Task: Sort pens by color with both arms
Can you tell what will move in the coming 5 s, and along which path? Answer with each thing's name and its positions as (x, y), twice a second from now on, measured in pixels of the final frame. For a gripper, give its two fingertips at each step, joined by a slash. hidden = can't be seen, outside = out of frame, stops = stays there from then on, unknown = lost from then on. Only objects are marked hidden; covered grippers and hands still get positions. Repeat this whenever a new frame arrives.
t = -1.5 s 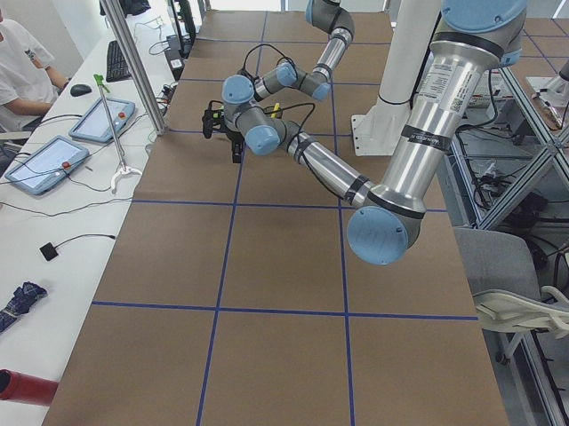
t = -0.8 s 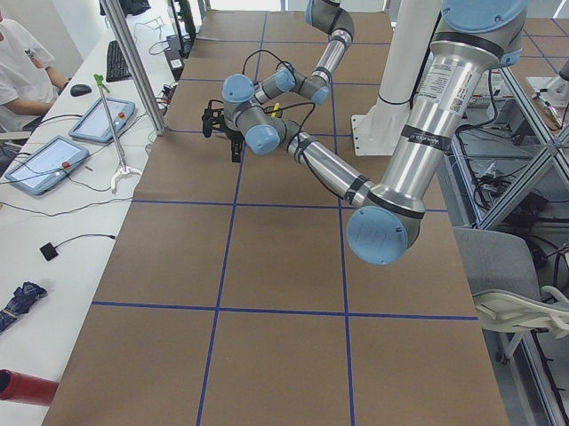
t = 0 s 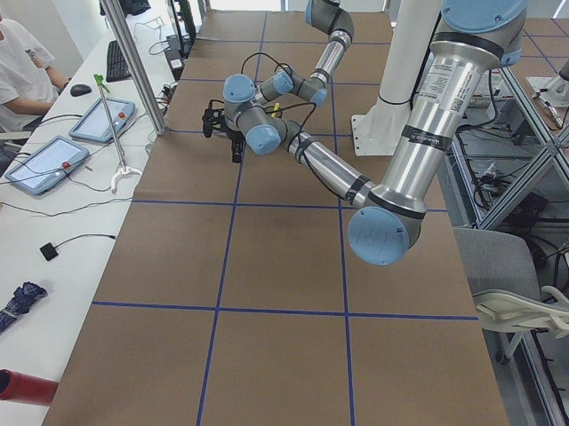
robot's left gripper: (237, 161)/(238, 142) (237, 161)/(238, 142) (237, 159)/(238, 140) (240, 151)/(238, 131) (257, 131)/(250, 114) (274, 109)/(265, 96) (273, 95)/(263, 86) (275, 101)/(264, 93) (279, 108)/(269, 101) (281, 110)/(274, 104) (278, 108)/(276, 107)
robot's right gripper: (225, 119)/(225, 116) (226, 121)/(226, 115) (225, 118)/(225, 109) (232, 93)/(233, 82) (241, 60)/(242, 53) (246, 43)/(247, 35) (250, 40)/(250, 32) stops

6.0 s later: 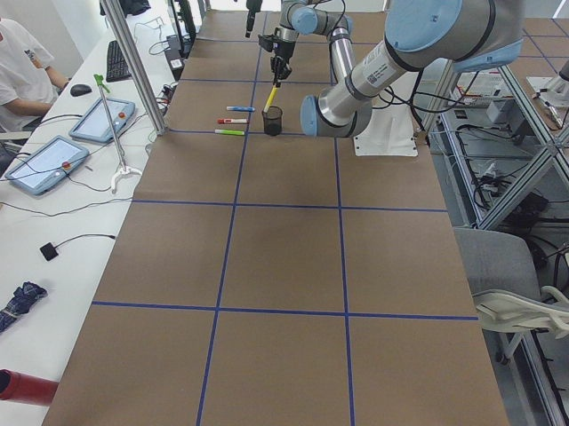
yellow pen: (270, 98) (249, 107) (228, 116) (217, 126) (213, 137) (215, 143) (219, 146) (220, 146) (220, 146) hidden hidden
robot's left gripper: (277, 88)/(276, 87) (260, 90)/(259, 87) (237, 108)/(237, 104) (220, 129)/(221, 125) (219, 139)/(220, 136) (224, 140)/(224, 137) (227, 140)/(227, 135) (229, 142)/(231, 125) (228, 133)/(231, 117) (224, 161)/(229, 146) (219, 204)/(228, 184)

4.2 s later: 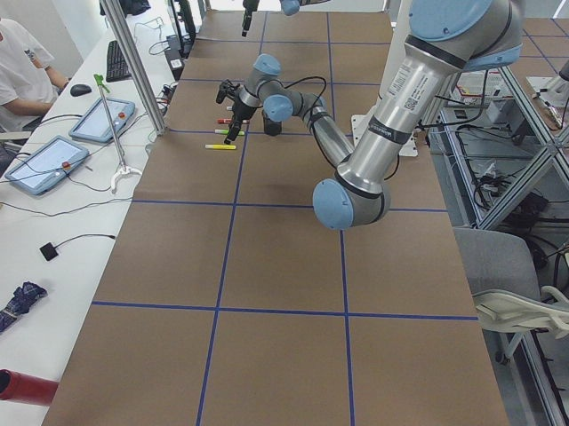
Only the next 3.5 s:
robot's left gripper: (227, 143)/(231, 128) (221, 180)/(228, 164) (217, 222)/(227, 200) (224, 250)/(233, 225) (229, 258)/(238, 232) (234, 271)/(242, 244) (238, 282)/(244, 253) (240, 282)/(245, 253)
robot's right gripper: (246, 38)/(246, 29) (247, 39)/(247, 31) (249, 30)/(250, 23) (258, 25)/(257, 18) (261, 26)/(261, 18) (262, 25)/(262, 18) stops

